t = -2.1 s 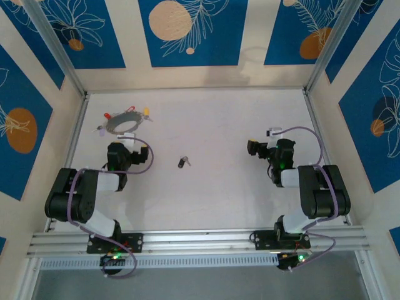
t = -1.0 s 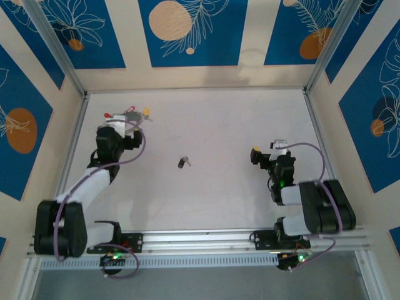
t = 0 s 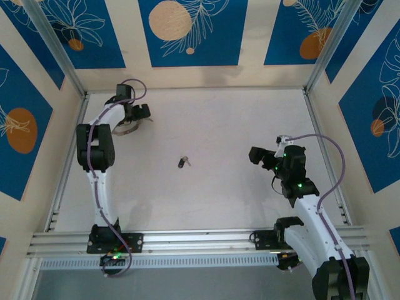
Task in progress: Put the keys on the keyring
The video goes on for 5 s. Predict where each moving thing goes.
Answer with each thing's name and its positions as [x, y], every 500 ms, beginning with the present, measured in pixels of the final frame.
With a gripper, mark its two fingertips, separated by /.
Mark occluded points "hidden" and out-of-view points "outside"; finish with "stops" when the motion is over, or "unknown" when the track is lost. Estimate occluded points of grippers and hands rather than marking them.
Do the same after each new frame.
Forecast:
large metal keyring with colored tags: [124, 122] [126, 124] [152, 149] [161, 165] [163, 168] [163, 168] [163, 167] [163, 166] stops
key with black tag: [184, 162] [184, 162] [184, 162] [196, 173] hidden hidden hidden hidden hidden hidden hidden
robot's left gripper: [127, 119]/[146, 114] [139, 129]/[157, 125] [165, 153]/[184, 155] [158, 159]/[179, 163] [139, 134]/[159, 133] [138, 141]/[156, 135] stops
robot's right gripper: [254, 148]/[274, 152] [247, 145]/[267, 148] [255, 140]/[271, 148] [226, 158]/[235, 158] [197, 189]/[199, 182] [182, 190]/[183, 183] [180, 189]/[181, 179] [180, 187]/[182, 175] [177, 184]/[179, 172] [178, 175]/[181, 167] [188, 168]/[192, 161]

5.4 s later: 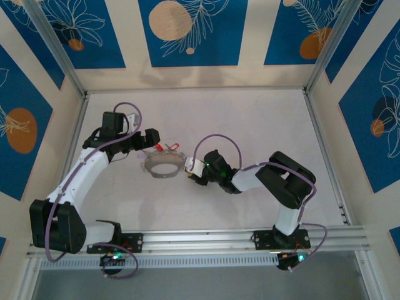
large metal keyring with colored tags: [164, 163] [164, 163] [164, 163] [165, 165] [166, 168] [182, 181] [184, 187] [182, 191] [180, 193] [177, 194] [175, 195]
robot's left gripper: [139, 143]/[157, 138] [139, 143]/[157, 138] [139, 143]/[157, 138] [140, 142]/[158, 137] [146, 139]/[160, 148] [155, 160]/[159, 169] [171, 180]/[172, 185] [174, 181]/[174, 188] stops
robot's right gripper: [189, 172]/[191, 166] [181, 174]/[183, 167] [182, 170]/[183, 167] [184, 169]/[184, 168] [180, 165]/[180, 164] [182, 167]/[182, 166] [183, 174]/[183, 173] [180, 179]/[180, 178] [179, 181]/[179, 180] [178, 182]/[178, 182] [176, 183]/[176, 182]

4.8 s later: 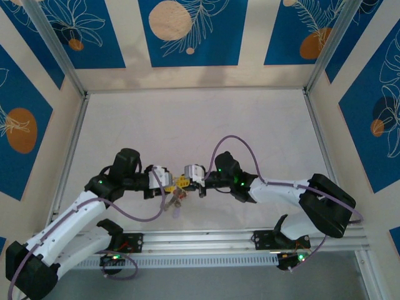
large metal keyring with colored tags: [175, 195] [174, 195] [174, 195] [173, 196] [173, 197] [175, 198] [175, 199] [175, 200] [175, 201] [176, 201] [179, 204]
robot's left gripper: [174, 180]/[174, 187] [173, 184]/[173, 184] [172, 186]/[172, 186] [173, 188]/[173, 188] [174, 188]/[174, 188] [174, 188]/[174, 188] [174, 189]/[174, 189] [175, 191]/[175, 191] [177, 190]/[177, 190] [175, 186]/[175, 193] [173, 189]/[172, 196]
robot's right gripper: [177, 183]/[177, 183] [175, 183]/[175, 183] [175, 185]/[175, 183] [182, 185]/[182, 176] [178, 185]/[178, 179] [181, 180]/[182, 172] [184, 188]/[185, 179] [180, 195]/[180, 186] [177, 193]/[177, 189] [178, 191]/[178, 190] [182, 194]/[182, 193]

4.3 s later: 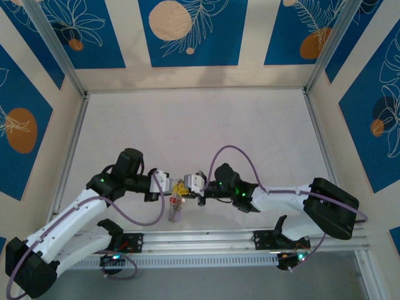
large metal keyring with colored tags: [175, 201] [178, 203] [181, 204] [180, 204] [178, 204] [179, 202] [180, 201] stops
robot's left gripper: [177, 189]/[177, 189] [171, 187]/[171, 195] [176, 194]/[175, 199] [177, 193]/[177, 198] [176, 193]/[176, 193] [175, 188]/[175, 188] [174, 183]/[173, 189] [177, 187]/[177, 193] [179, 189]/[179, 193] stops

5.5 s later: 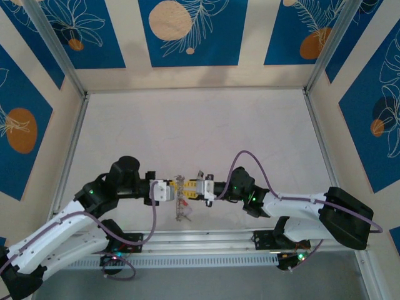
robot's right gripper: [183, 191]/[183, 186] [179, 187]/[179, 183] [178, 186]/[178, 185] [183, 186]/[183, 186] [185, 189]/[185, 188] [185, 188]/[185, 187] [185, 188]/[185, 185] [186, 192]/[187, 181] [188, 190]/[188, 182] [187, 191]/[186, 183] [199, 160]/[203, 156]

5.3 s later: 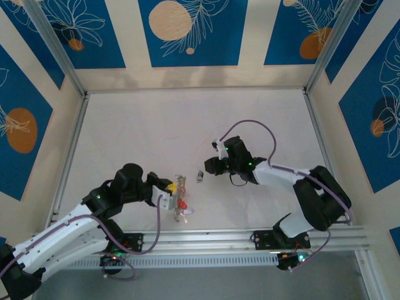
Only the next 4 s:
robot's right gripper: [206, 164]/[210, 163] [198, 178]/[202, 180] [198, 178]/[203, 180] [193, 177]/[199, 178] [197, 180]/[203, 182] [198, 180]/[205, 181] [200, 182]/[204, 183] [200, 182]/[201, 182] [201, 178]/[202, 178]

